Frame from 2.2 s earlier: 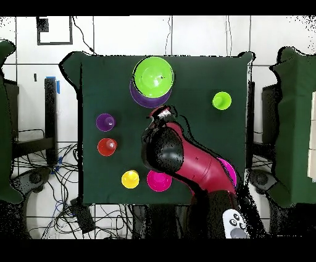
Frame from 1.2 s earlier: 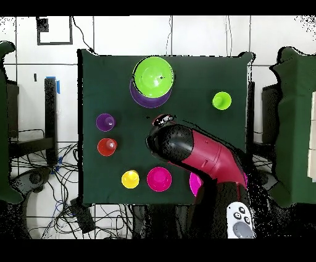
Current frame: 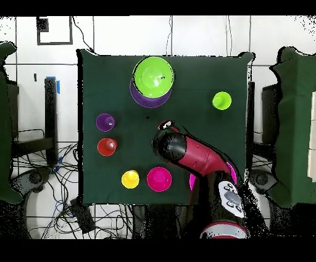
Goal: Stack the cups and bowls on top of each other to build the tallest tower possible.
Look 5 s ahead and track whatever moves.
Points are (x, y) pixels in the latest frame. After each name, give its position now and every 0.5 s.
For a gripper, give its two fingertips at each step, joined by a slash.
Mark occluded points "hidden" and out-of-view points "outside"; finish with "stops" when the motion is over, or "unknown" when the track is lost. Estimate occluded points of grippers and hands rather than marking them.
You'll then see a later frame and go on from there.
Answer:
small pink bowl: (159, 179) (159, 179) (159, 179) hidden hidden hidden (159, 179) (159, 179) (159, 179) (157, 181) (158, 188)
gripper: (171, 125)/(177, 132) (159, 133)/(165, 141) (154, 140)/(161, 147) (152, 151)/(159, 158) (151, 159)/(157, 166) (153, 157)/(159, 164) (151, 163)/(157, 169) (148, 169)/(154, 177) (149, 172)/(155, 179) (149, 174)/(155, 181) (148, 177)/(154, 183)

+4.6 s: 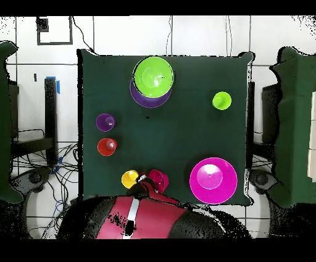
small pink bowl: (157, 181) (158, 189) (159, 188) (159, 187) (159, 187) (159, 187) (159, 187) (159, 188) (162, 187) stops
gripper: (149, 176)/(154, 182) (149, 176)/(154, 183) (153, 172)/(158, 179) (158, 170)/(163, 177) (159, 171)/(164, 178) (158, 172)/(164, 179) (158, 172)/(164, 179) (159, 175)/(164, 182) (162, 173)/(167, 180) (164, 170)/(169, 177) (165, 169)/(170, 176)

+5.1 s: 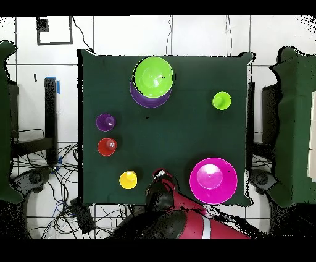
gripper: (165, 169)/(170, 176) (165, 169)/(170, 176) (165, 169)/(170, 176) (164, 170)/(169, 178) (161, 177)/(167, 185) (162, 179)/(168, 186) (166, 182)/(172, 189) (165, 188)/(171, 195) (167, 179)/(174, 186) (169, 174)/(175, 181) (167, 166)/(173, 174)

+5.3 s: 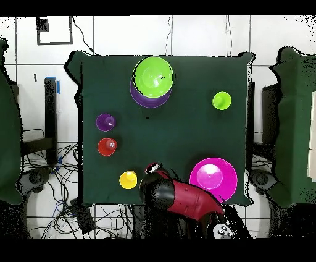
gripper: (158, 166)/(164, 174) (149, 165)/(155, 172) (150, 163)/(157, 169) (154, 165)/(160, 172) (154, 170)/(160, 177) (154, 170)/(160, 177) (155, 172)/(161, 179) (155, 175)/(161, 181) (155, 177)/(161, 183) (159, 177)/(165, 184) (161, 177)/(167, 185)

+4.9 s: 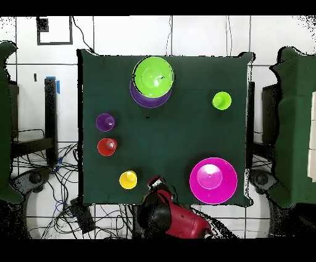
gripper: (161, 177)/(167, 184) (161, 179)/(166, 187) (163, 180)/(169, 188) (163, 174)/(169, 181) (166, 164)/(172, 172) (169, 155)/(176, 162) (170, 148)/(177, 156) (171, 145)/(178, 153) (184, 139)/(190, 147) (198, 138)/(204, 146) (201, 143)/(207, 151)

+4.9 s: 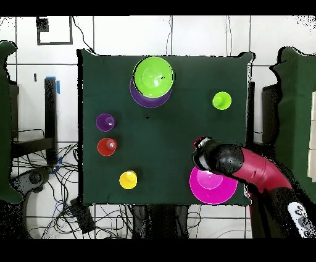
gripper: (201, 143)/(207, 151) (198, 142)/(204, 150) (196, 139)/(202, 146) (192, 142)/(199, 150) (190, 144)/(196, 151) (189, 148)/(196, 154) (192, 148)/(199, 154) (199, 144)/(206, 151) (200, 143)/(206, 150) (197, 145)/(204, 152) (199, 146)/(205, 153)

